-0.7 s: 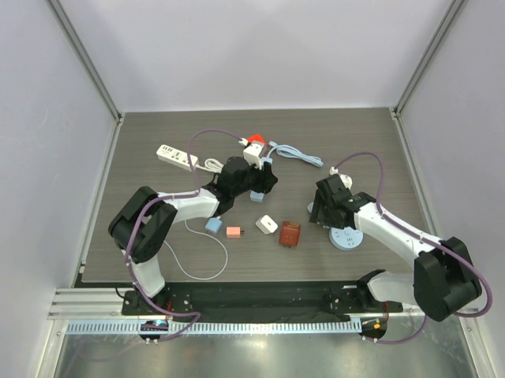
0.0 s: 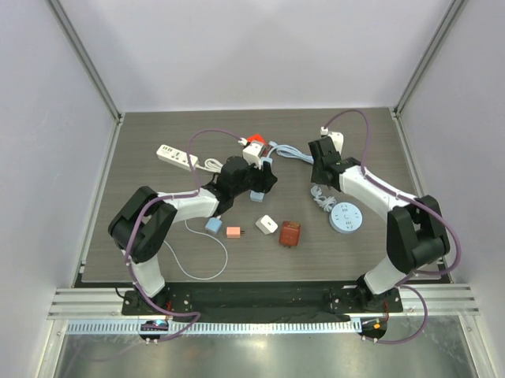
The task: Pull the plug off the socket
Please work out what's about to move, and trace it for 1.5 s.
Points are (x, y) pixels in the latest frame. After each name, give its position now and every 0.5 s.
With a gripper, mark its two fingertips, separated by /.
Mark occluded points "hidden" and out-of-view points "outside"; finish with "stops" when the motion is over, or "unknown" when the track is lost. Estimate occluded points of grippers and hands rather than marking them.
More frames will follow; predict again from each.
robot's left gripper: (266, 174)/(276, 178) (264, 173)/(275, 177) (247, 196)/(258, 199) (226, 223)/(234, 227)
robot's right gripper: (319, 178)/(327, 179) (313, 188)/(330, 190) (310, 202)/(332, 210) (312, 215)/(332, 225)

